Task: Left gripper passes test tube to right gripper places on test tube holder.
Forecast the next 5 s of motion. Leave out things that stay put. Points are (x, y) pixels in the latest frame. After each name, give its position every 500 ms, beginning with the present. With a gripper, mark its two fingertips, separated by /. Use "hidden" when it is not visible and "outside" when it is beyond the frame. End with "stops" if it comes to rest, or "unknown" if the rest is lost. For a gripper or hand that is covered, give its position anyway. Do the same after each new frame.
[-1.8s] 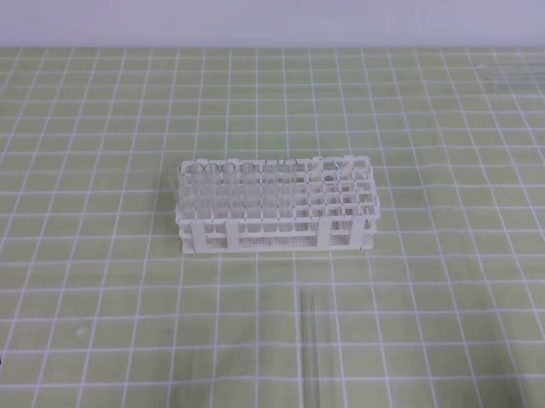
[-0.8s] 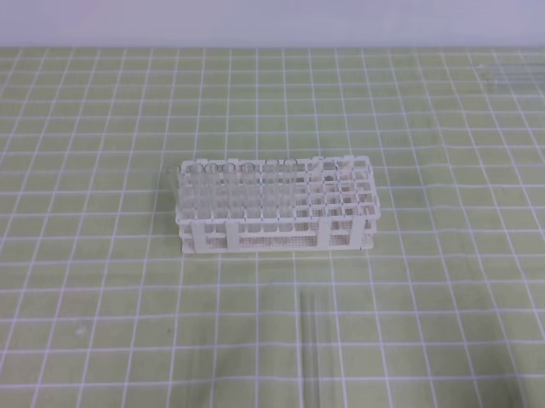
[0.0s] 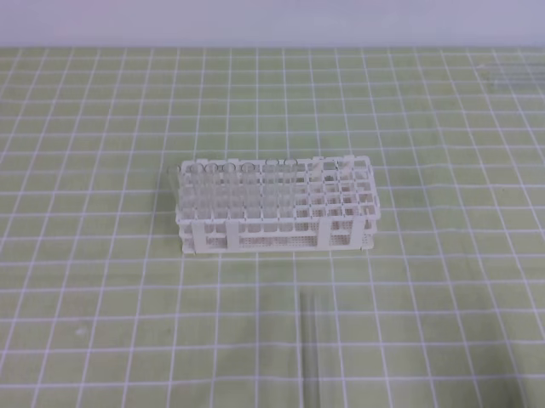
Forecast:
clear glass test tube: (310, 351) (310, 351) (310, 351) (310, 351) (310, 351) (310, 351) (310, 351) (310, 351) (311, 351) (316, 338) (326, 318)
left gripper: outside (65, 299)/(67, 313) (160, 301)/(157, 316) (239, 349)/(247, 356) (259, 374)/(284, 380) (271, 385)/(314, 390) (287, 394)/(336, 398) (288, 406)/(338, 406) (298, 406)/(327, 406) (303, 395)/(323, 398) (301, 371)/(318, 383)

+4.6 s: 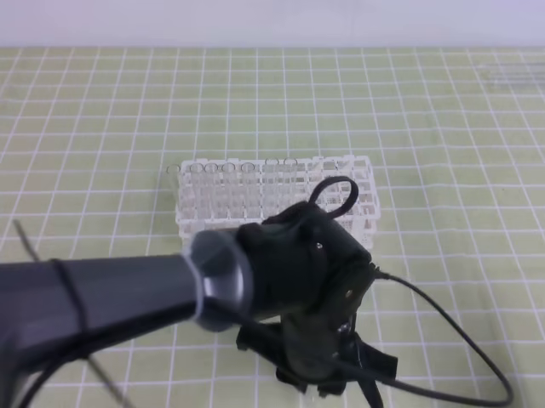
clear glass test tube: (318, 335) (328, 314) (322, 313) (305, 332) (313, 333) (326, 336) (327, 316) (327, 292) (364, 308) (377, 299) (381, 300)
left gripper: (304, 392)/(323, 396) (300, 366)/(316, 380) (282, 363)/(299, 382) (262, 378)/(280, 398) (273, 373)/(289, 396) (289, 372)/(305, 397) (293, 358)/(310, 380) (295, 337)/(312, 356) (330, 349)/(345, 370) (343, 341)/(358, 363) (347, 341)/(362, 363)
right gripper: outside outside outside outside outside outside outside outside outside (468, 267)/(491, 237) (436, 266)/(447, 229)

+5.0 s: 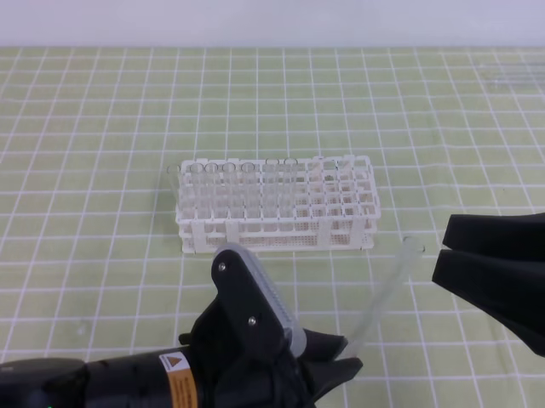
clear glass test tube: (381, 300) (404, 283) (418, 275) (431, 266) (446, 274) (455, 281) (455, 284) (447, 282) (439, 278) (443, 269) (448, 251)
left gripper: (347, 341)/(362, 363) (374, 331)/(390, 354) (392, 325)/(408, 347) (409, 319)/(426, 340) (424, 324)/(440, 347) (431, 333)/(448, 356) (430, 336)/(447, 359) (364, 294)/(399, 331) (259, 247)/(316, 296) (78, 235)/(134, 268) (3, 245)/(42, 273)
right gripper: (436, 266)/(447, 229) (437, 262)/(448, 224) (438, 259)/(449, 221) (439, 257)/(450, 219) (439, 256)/(450, 218) (444, 244)/(452, 222) (444, 243)/(451, 225) (445, 238)/(453, 221) (446, 232)/(454, 216) (449, 224)/(459, 208) (454, 206)/(465, 190)

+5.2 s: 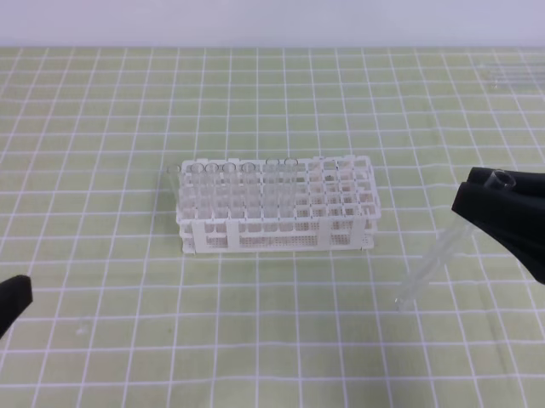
clear glass test tube: (450, 242) (456, 232) (473, 211) (444, 181) (391, 135) (360, 140) (334, 158) (313, 175) (310, 179) (310, 180) (306, 191)
right gripper: (456, 196)/(468, 179) (461, 189)/(473, 173) (476, 169)/(491, 153) (432, 144)/(450, 124) (373, 90)/(394, 77) (342, 94)/(363, 83) (319, 114)/(338, 105) (298, 133)/(317, 126) (295, 140)/(314, 132) (295, 143)/(314, 134) (293, 156)/(311, 146)

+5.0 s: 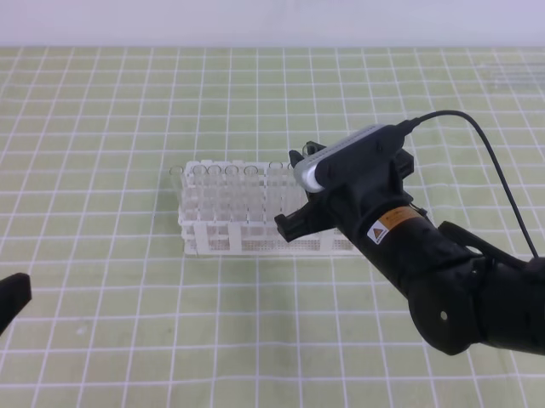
clear glass test tube: (306, 191) (306, 192) (307, 199) stops
right gripper: (293, 156)/(311, 146) (293, 156)/(311, 147) (291, 157)/(313, 145) (295, 141)/(317, 129) (313, 121)/(332, 110) (354, 120)/(364, 113) outside outside outside outside outside

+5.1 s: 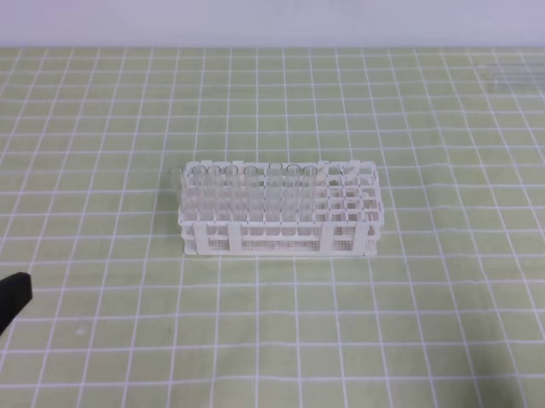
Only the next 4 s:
left gripper: (0, 253)/(30, 279) (0, 247)/(9, 273) outside outside outside outside outside outside outside

